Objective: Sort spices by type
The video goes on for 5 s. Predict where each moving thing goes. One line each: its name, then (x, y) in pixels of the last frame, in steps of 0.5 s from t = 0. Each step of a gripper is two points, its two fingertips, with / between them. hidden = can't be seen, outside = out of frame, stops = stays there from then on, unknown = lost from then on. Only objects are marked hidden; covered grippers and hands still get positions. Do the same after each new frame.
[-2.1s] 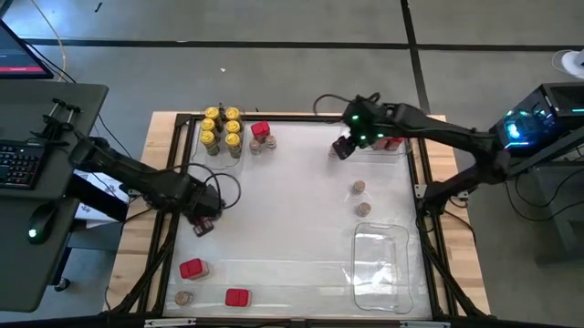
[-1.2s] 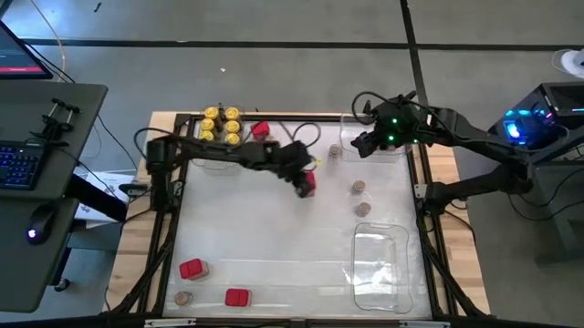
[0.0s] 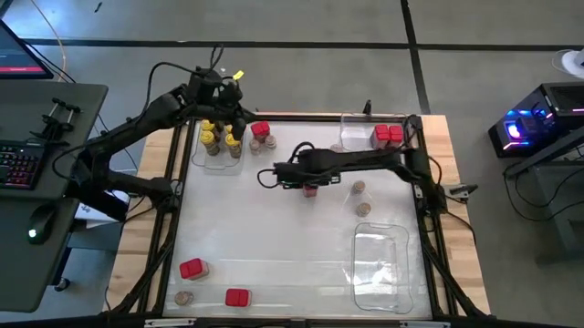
red-capped spice jar: (310, 184) (310, 184) (310, 184) (310, 184) (310, 184) (311, 182) (340, 153) (364, 132) (367, 133) stops
robot's right gripper: (304, 180)/(316, 179) (299, 176)/(311, 175) (302, 173)/(318, 171) (301, 179)/(318, 177) (299, 180)/(315, 179) (304, 183)/(316, 182) (338, 145)/(350, 141) (363, 134)/(374, 133) (362, 132)/(374, 132) (359, 124)/(374, 125) (383, 144)/(384, 144)

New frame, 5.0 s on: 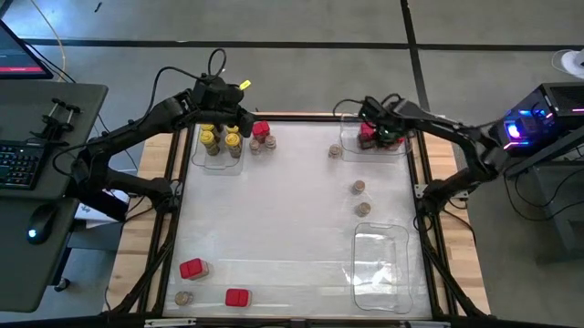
robot's right gripper: (383, 144)/(384, 144) (382, 145)/(382, 145) (381, 147)/(381, 147) (395, 147)/(395, 147) (394, 141)/(394, 141) (379, 148)/(379, 148) (365, 146)/(365, 146) (367, 138)/(367, 138) (354, 120)/(354, 120) (355, 128)/(355, 128) (364, 131)/(364, 131)

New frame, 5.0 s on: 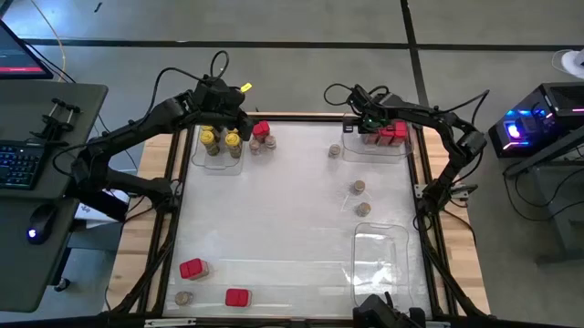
robot's left gripper: (258, 121)/(258, 121) (258, 121)/(258, 121) (258, 121)/(258, 121) (258, 123)/(258, 123) (258, 123)/(258, 123) (258, 123)/(258, 123) (258, 123)/(258, 123) (250, 138)/(250, 138) (224, 209)/(224, 210) (185, 271)/(183, 283) (190, 260)/(191, 279)
robot's right gripper: (364, 131)/(364, 131) (364, 123)/(364, 123) (376, 119)/(376, 119) (378, 125)/(378, 125) (376, 128)/(376, 128) (376, 130)/(376, 130) (375, 133)/(375, 133) (379, 114)/(379, 114) (372, 111)/(372, 111) stops

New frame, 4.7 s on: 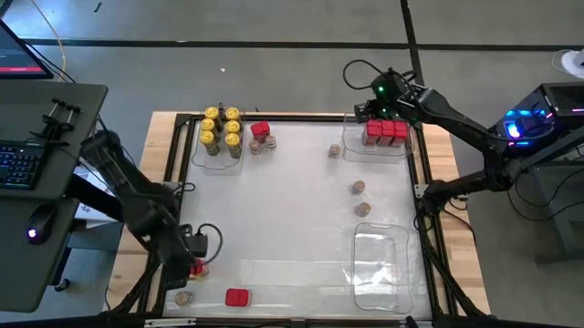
red-capped spice jar: (194, 269) (194, 268) (193, 267) (225, 245) (266, 217) (297, 194) (297, 194) (297, 194) (297, 194) (289, 183) (315, 134)
robot's left gripper: (190, 262)/(188, 279) (188, 260)/(191, 277) (188, 268)/(188, 269) (211, 249)/(211, 249) (272, 196)/(272, 196) (294, 185)/(294, 185) (258, 152)/(258, 152) (251, 155)/(251, 155) (253, 154)/(253, 154) (252, 151)/(252, 151) (251, 149)/(251, 149)
robot's right gripper: (370, 108)/(370, 108) (370, 108)/(370, 108) (370, 108)/(370, 108) (369, 109)/(369, 109) (365, 112)/(365, 112) (333, 121)/(333, 121) (302, 175)/(304, 160) (296, 200)/(294, 181) (298, 205)/(295, 187) (291, 190)/(292, 179) (305, 132)/(312, 123)

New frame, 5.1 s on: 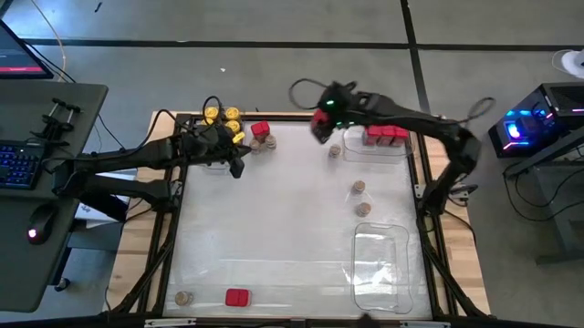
red-capped spice jar: (322, 122) (352, 128) (357, 130) stops
robot's right gripper: (319, 125)/(327, 117) (356, 121)/(367, 122) (352, 124)/(364, 125) (355, 123)/(371, 125) (351, 118)/(364, 116) (355, 122)/(355, 122) (354, 127)/(354, 127) (360, 126)/(360, 126) (364, 119)/(364, 119) (364, 125)/(364, 125) (362, 128)/(362, 128)

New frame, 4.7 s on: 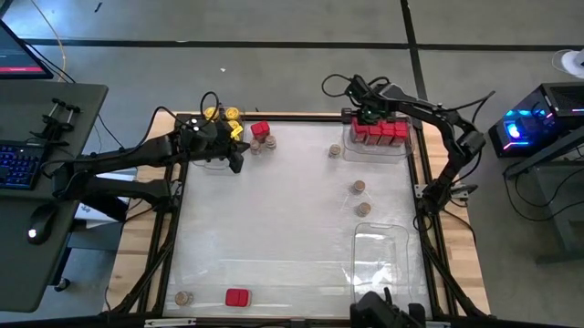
red-capped spice jar: (261, 132) (261, 132) (261, 132) (261, 132) (261, 132) (261, 132) (283, 127) (299, 156) (304, 171) (307, 181) (309, 189)
robot's left gripper: (250, 145)/(250, 145) (249, 147)/(249, 147) (249, 147)/(249, 147) (249, 145)/(249, 145) (252, 123)/(252, 123) (258, 126)/(258, 126) (279, 121)/(279, 121) (297, 154)/(297, 154) (311, 187)/(311, 187) (284, 134)/(284, 134) (258, 145)/(258, 145)
robot's right gripper: (363, 123)/(363, 123) (364, 132)/(364, 132) (363, 127)/(363, 127) (364, 115)/(364, 115) (345, 106)/(345, 106) (327, 111)/(327, 111) (350, 94)/(350, 94) (353, 97)/(353, 97) (354, 100)/(354, 100) (333, 113)/(335, 111) (313, 184)/(317, 167)

